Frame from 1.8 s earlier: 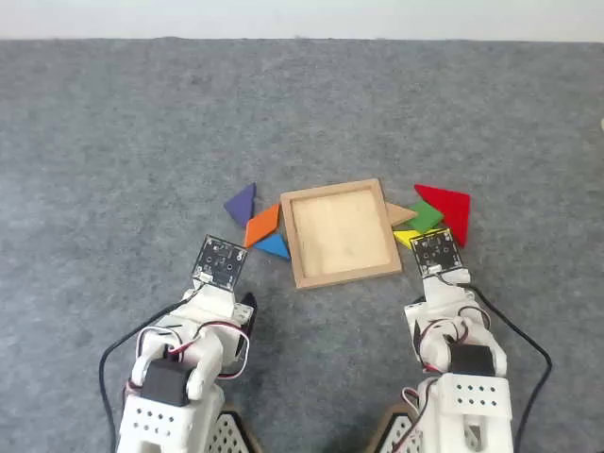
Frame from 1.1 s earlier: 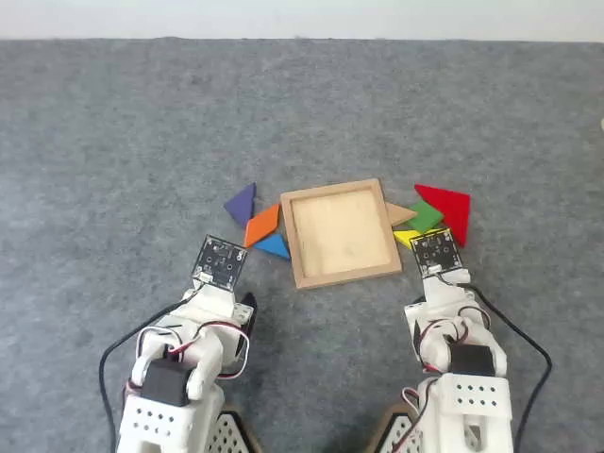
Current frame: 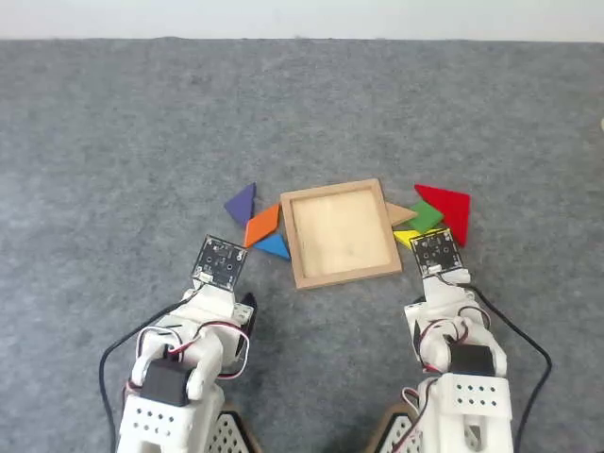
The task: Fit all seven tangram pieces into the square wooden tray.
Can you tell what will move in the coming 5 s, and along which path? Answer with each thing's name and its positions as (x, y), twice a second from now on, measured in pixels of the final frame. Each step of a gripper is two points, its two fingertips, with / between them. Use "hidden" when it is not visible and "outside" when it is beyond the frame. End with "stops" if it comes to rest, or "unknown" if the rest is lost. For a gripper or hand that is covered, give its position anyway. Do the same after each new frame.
right gripper: (421, 297)/(428, 295) (421, 297)/(428, 295) (421, 297)/(428, 295) (421, 297)/(428, 295) (427, 294)/(435, 292) (434, 267)/(443, 264) (435, 227)/(449, 220) (441, 212)/(463, 200) (441, 214)/(467, 197) stops

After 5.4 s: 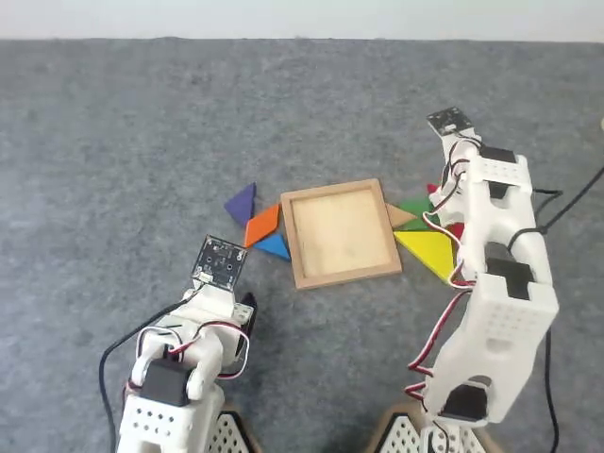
large red triangle: (458, 210) (453, 207) (449, 199) (439, 193) (423, 194) (420, 192) (420, 192) (420, 194) (431, 191) (381, 205) (325, 222)
right gripper: (447, 210)/(469, 201) (448, 209)/(463, 202) (449, 201)/(459, 196) (440, 198)/(447, 193) (418, 205)/(425, 199) (412, 196)/(421, 189) (413, 193)/(422, 184) (415, 199)/(422, 190) (427, 194)/(434, 187) (377, 201)/(385, 197) (320, 213)/(328, 211)

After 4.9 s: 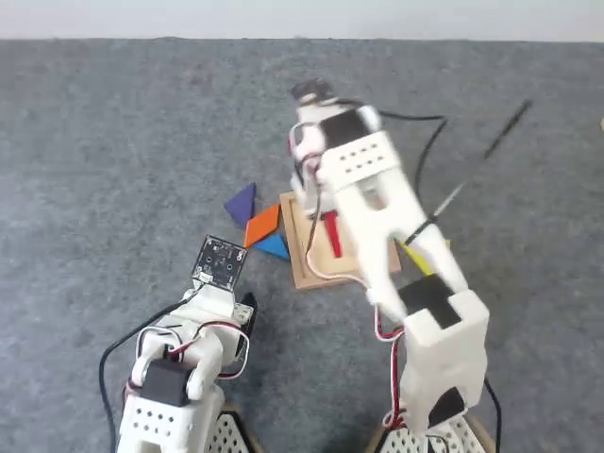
large red triangle: (329, 219) (306, 233) (310, 234) (329, 230) (343, 230) (336, 230) (320, 231) (318, 231) (316, 230) (297, 236) (278, 241)
square wooden tray: (340, 233) (340, 233) (340, 233) (340, 233) (340, 233) (340, 233) (340, 233) (339, 234) (339, 234) (322, 239) (305, 244)
purple triangle: (242, 205) (242, 205) (242, 205) (242, 205) (242, 205) (242, 205) (242, 205) (242, 205) (242, 205) (236, 204) (226, 203)
orange parallelogram: (262, 225) (262, 225) (262, 225) (262, 225) (262, 225) (262, 225) (262, 225) (262, 225) (262, 225) (247, 227) (225, 230)
small blue triangle: (274, 246) (274, 246) (274, 246) (274, 246) (274, 246) (274, 246) (274, 246) (274, 246) (273, 247) (259, 253) (238, 261)
right gripper: (325, 210)/(332, 208) (301, 225)/(310, 224) (303, 227)/(311, 226) (321, 219)/(332, 217) (335, 212)/(351, 210) (324, 218)/(341, 215) (302, 227)/(319, 223) (315, 213)/(330, 210) (347, 212)/(356, 210) (322, 229)/(331, 226) (313, 235)/(322, 233)

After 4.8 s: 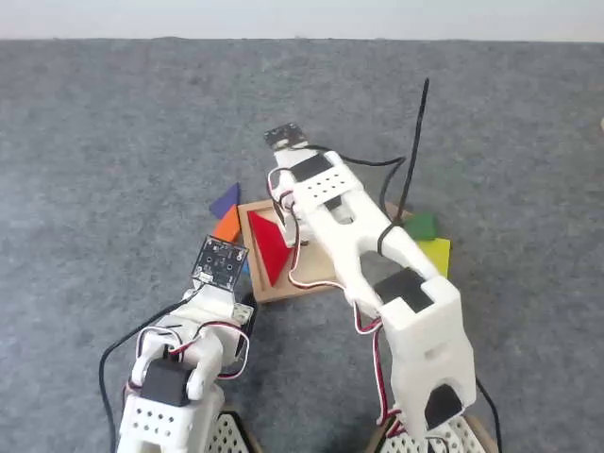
large red triangle: (272, 243) (287, 238) (308, 233) (302, 232) (299, 232) (310, 231) (322, 229) stops
large yellow triangle: (429, 255) (429, 255) (431, 255) (431, 256) (433, 256) (435, 256) (437, 257) (438, 257) (438, 257) hidden (453, 262)
square wooden tray: (299, 245) (315, 241) (336, 235) (332, 235) (329, 235) (340, 233) (351, 230) stops
green square: (420, 226) (420, 226) (430, 226) (442, 226) (448, 225) (452, 224) (456, 223) hidden hidden hidden hidden
small tan triangle: (397, 216) hidden hidden (412, 204) hidden hidden hidden hidden hidden hidden hidden
right gripper: (297, 241)/(306, 238) (338, 227)/(346, 225) (358, 224)/(366, 223) (338, 238)/(346, 237) (329, 242)/(337, 240) (339, 235)/(347, 233) (349, 228)/(357, 226) (371, 219)/(380, 216) (401, 207)/(411, 204) (421, 244)/(434, 232) (435, 273)/(452, 253)

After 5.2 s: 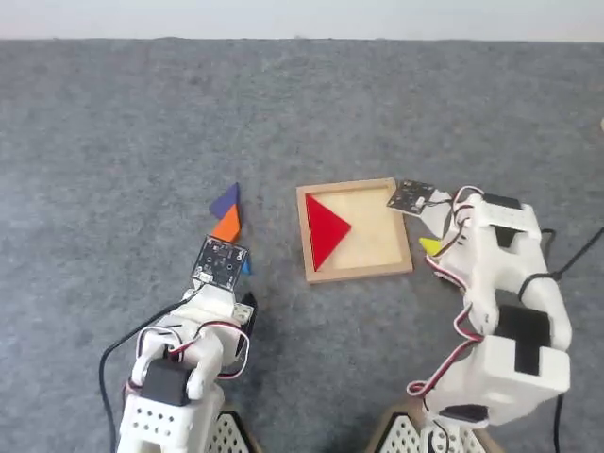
large yellow triangle: (453, 262) (468, 262) (494, 269) (507, 283) (511, 302) (511, 308) (513, 311) hidden hidden hidden hidden
right gripper: (442, 275)/(460, 253) (457, 274)/(475, 253) (472, 268)/(491, 249) (485, 271)/(507, 257) (496, 279)/(523, 276) (493, 297)/(523, 299) (491, 304)/(522, 305) (486, 320)/(516, 315) (487, 329)/(516, 325) (486, 338)/(514, 334) (479, 345)/(503, 343)

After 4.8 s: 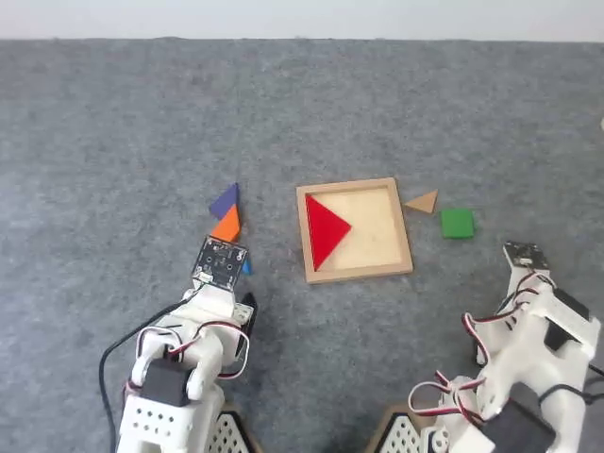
large yellow triangle: hidden hidden hidden hidden hidden hidden (472, 243) (426, 218) (376, 194) (353, 197) (330, 199)
right gripper: (479, 345)/(507, 344) (477, 345)/(497, 343) (477, 344)/(489, 343) (477, 344)/(486, 343) (473, 319)/(482, 319) (466, 279)/(475, 279) (460, 239)/(468, 240) (415, 210)/(423, 211) (368, 188)/(376, 191) (351, 188)/(360, 192) (335, 189)/(344, 193)

